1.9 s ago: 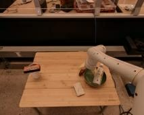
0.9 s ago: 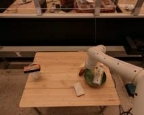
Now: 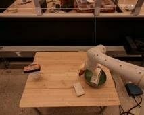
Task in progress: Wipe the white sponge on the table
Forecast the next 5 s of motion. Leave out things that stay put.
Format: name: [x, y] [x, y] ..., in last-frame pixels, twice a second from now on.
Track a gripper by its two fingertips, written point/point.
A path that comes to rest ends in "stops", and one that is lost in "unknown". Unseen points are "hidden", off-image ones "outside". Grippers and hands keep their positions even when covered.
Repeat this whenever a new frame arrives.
white sponge: [79, 89] [79, 89] [79, 89] [79, 89] [79, 89] [79, 89] [78, 92] [72, 94] [68, 95] [64, 88] [61, 82]
robot's right gripper: [93, 74]/[79, 70] [91, 83]/[75, 84] [85, 91]/[68, 93] [83, 86]/[68, 88] [84, 85]/[69, 86] [81, 84]/[72, 86] [83, 86]/[74, 88] [79, 89]/[70, 91] [67, 90]/[59, 94] [57, 85]/[48, 90] [58, 76]/[49, 79]

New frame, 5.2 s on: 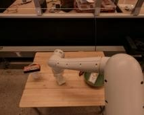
white sponge: [60, 79] [68, 80] [72, 84] [73, 89] [74, 93] [72, 97] [63, 99] [53, 95] [52, 85] [61, 79] [70, 81]
robot's right gripper: [62, 73]/[53, 76] [70, 72]/[62, 73] [77, 78]/[69, 79] [80, 84]/[71, 85] [78, 88]/[71, 90] [74, 92]/[70, 93] [64, 95]/[60, 97] [54, 90]/[49, 91] [53, 79]/[49, 79] [62, 74]/[58, 74] [72, 76]/[68, 76]

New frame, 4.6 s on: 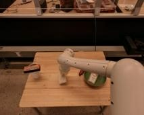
white sponge: [63, 79] [72, 81] [77, 89] [76, 94] [68, 101] [61, 96] [55, 92] [54, 84] [60, 80] [68, 79] [72, 83]
robot's right gripper: [64, 74]/[60, 74] [74, 78]/[70, 78] [80, 85]/[76, 85] [78, 92]/[74, 93] [67, 98]/[63, 99] [60, 94]/[56, 96] [57, 86]/[52, 87] [56, 80]/[52, 80] [62, 75]/[58, 75] [72, 74]/[68, 74] [76, 80]/[73, 80]

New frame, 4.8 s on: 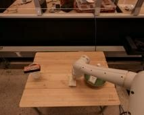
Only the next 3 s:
white sponge: [73, 81] [71, 87] [70, 94] [68, 98] [63, 94] [58, 89] [55, 87]
robot's right gripper: [75, 78]/[72, 77] [78, 84]/[75, 84] [79, 91]/[74, 92] [67, 97]/[63, 98] [60, 95]/[55, 96] [57, 86]/[53, 87] [58, 79]/[54, 79]

